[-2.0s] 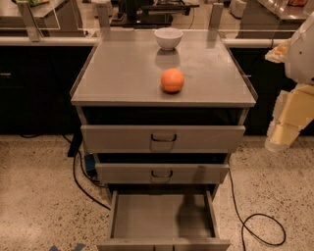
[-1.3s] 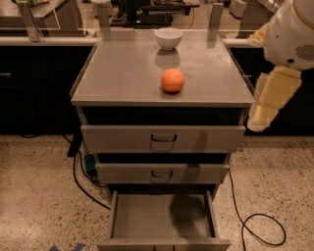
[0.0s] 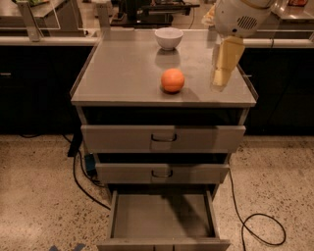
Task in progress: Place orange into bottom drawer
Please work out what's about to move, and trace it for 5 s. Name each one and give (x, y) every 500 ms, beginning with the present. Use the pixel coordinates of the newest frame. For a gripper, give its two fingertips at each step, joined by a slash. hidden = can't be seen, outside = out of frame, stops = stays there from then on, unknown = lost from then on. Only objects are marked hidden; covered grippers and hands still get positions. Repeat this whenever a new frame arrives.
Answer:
robot gripper: (217, 89)/(203, 21) (206, 93)/(198, 31) (200, 95)/(194, 37) (194, 94)/(186, 39) (184, 94)/(174, 44) (180, 95)/(169, 49) (180, 99)/(170, 54) (176, 96)/(169, 63) (174, 93)/(169, 68) (173, 90)/(168, 69) (173, 86)/(167, 63)

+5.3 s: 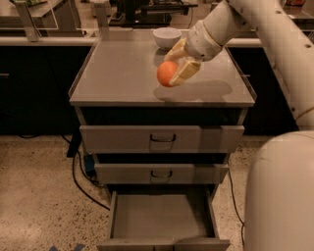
orange: (170, 74) (175, 88) (180, 102) (182, 107) (185, 124) (185, 143) (184, 155) (183, 169) (183, 188) (182, 190) (176, 190)
robot gripper: (172, 84)/(166, 59) (179, 99)/(170, 73) (185, 113)/(175, 86) (187, 119)/(177, 91) (189, 136)/(181, 108) (187, 155)/(182, 127) (185, 168)/(182, 140) (182, 181)/(181, 153) (180, 200)/(183, 174) (179, 201)/(182, 176) (173, 200)/(178, 177)

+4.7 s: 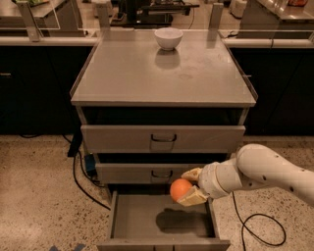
orange: (182, 190) (173, 191) (175, 194) (181, 199) (183, 202) (186, 205) (186, 206) (186, 216) (185, 225) (184, 223) (183, 220)
robot gripper: (179, 201)/(182, 176) (170, 200)/(176, 178) (171, 203)/(179, 183) (176, 208)/(184, 188) (178, 210)/(187, 192) (180, 212)/(190, 196) (181, 213)/(191, 197) (182, 222)/(191, 207) (183, 230)/(190, 217) (182, 228)/(189, 215) (181, 225)/(188, 213)

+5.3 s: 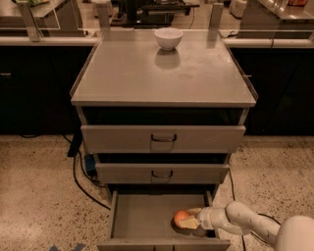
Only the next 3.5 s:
orange: (182, 219) (179, 216) (179, 211) (180, 206) (178, 210) (177, 213) stops
robot gripper: (180, 224)/(187, 211) (177, 221)/(184, 208) (177, 215)/(184, 203) (177, 210)/(185, 199) (176, 213)/(184, 202) (175, 216)/(183, 205) stops

